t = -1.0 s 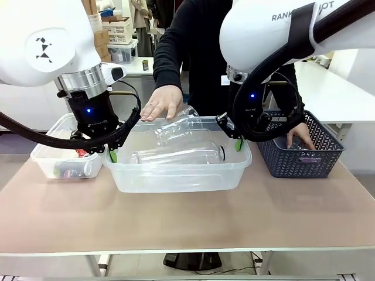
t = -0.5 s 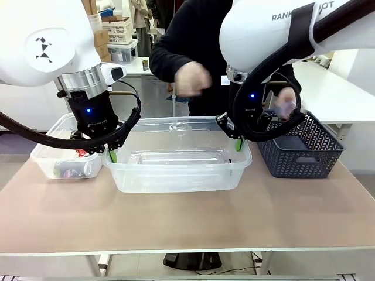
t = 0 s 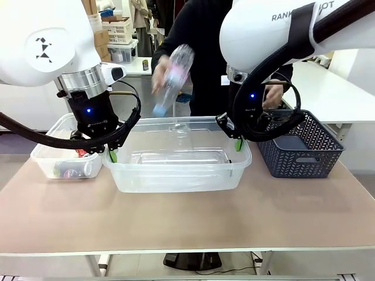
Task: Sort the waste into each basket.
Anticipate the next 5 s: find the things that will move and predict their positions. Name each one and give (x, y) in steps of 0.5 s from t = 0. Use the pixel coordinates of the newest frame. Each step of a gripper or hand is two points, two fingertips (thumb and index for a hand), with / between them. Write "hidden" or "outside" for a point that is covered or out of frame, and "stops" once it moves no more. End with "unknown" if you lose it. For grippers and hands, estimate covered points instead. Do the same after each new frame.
large clear plastic bin: (178, 154) (178, 154) (178, 154) (178, 153) (177, 135) (177, 130) stops
clear plastic cup: (181, 136) (186, 137) (189, 137) (190, 137) (189, 123) (191, 119) stops
clear bottle with black cap: (181, 160) (181, 160) (181, 160) (182, 159) (180, 141) (180, 137) stops
plastic bottle with pink label and blue cap: (175, 78) (173, 110) (172, 129) (172, 128) (168, 120) (165, 122) (164, 125) stops
hand on the left: (171, 79)/(155, 93) (176, 97)/(161, 107) (175, 107)/(164, 116) (151, 91)/(167, 112) (137, 98)/(150, 124) (136, 101)/(148, 126) (137, 100)/(150, 126) (137, 101)/(150, 126) (141, 104)/(152, 126) stops
hand on the right: (264, 102)/(264, 107) (286, 99)/(287, 104) (289, 92)/(288, 100) outside (223, 112)/(202, 125) (223, 110)/(203, 126) (223, 109)/(204, 126) (222, 109)/(204, 126) (220, 106)/(205, 126) stops
robot's left gripper: (115, 161)/(113, 161) (115, 161)/(113, 161) (115, 161)/(113, 161) (115, 161)/(113, 161) (127, 138)/(125, 138) (129, 134)/(127, 134) (129, 134)/(127, 134) (137, 130)/(119, 132) (139, 113)/(113, 117) (140, 115)/(111, 120) (140, 116)/(111, 121)
robot's right gripper: (240, 150)/(238, 150) (240, 150)/(238, 150) (240, 150)/(238, 150) (240, 150)/(238, 150) (229, 131)/(227, 131) (227, 129)/(226, 129) (227, 128)/(226, 129) (235, 125)/(219, 126) (243, 116)/(219, 114) (247, 120)/(220, 117) (247, 121)/(220, 118)

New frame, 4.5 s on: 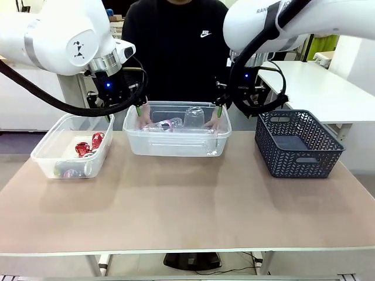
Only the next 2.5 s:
large clear plastic bin: (177, 128) (176, 129) (175, 130) (166, 134) (156, 138) (146, 142)
clear plastic cup: (194, 119) (193, 120) (192, 121) (181, 130) (170, 138) (159, 146)
clear bottle with black cap: (180, 137) (179, 138) (178, 139) (164, 141) (150, 143) (137, 145)
plastic bottle with pink label and blue cap: (163, 126) (163, 127) (162, 128) (158, 130) (155, 133) (152, 135)
hand on the left: (141, 104)/(152, 125) (141, 105)/(151, 125) (141, 105)/(151, 126) (147, 107)/(153, 126) (154, 108)/(155, 127) (160, 110)/(157, 127)
hand on the right: (220, 106)/(204, 125) (220, 107)/(203, 126) (220, 108)/(202, 127) (214, 112)/(201, 127) (209, 116)/(199, 128) (204, 120)/(198, 128)
robot's left gripper: (140, 115)/(111, 120) (140, 116)/(111, 121) (142, 115)/(114, 121) (151, 105)/(123, 115) (151, 105)/(123, 115) (153, 102)/(127, 114)
robot's right gripper: (247, 120)/(220, 117) (247, 121)/(220, 118) (246, 121)/(218, 117) (289, 102)/(268, 72) (323, 108)/(323, 73) (323, 108)/(322, 72)

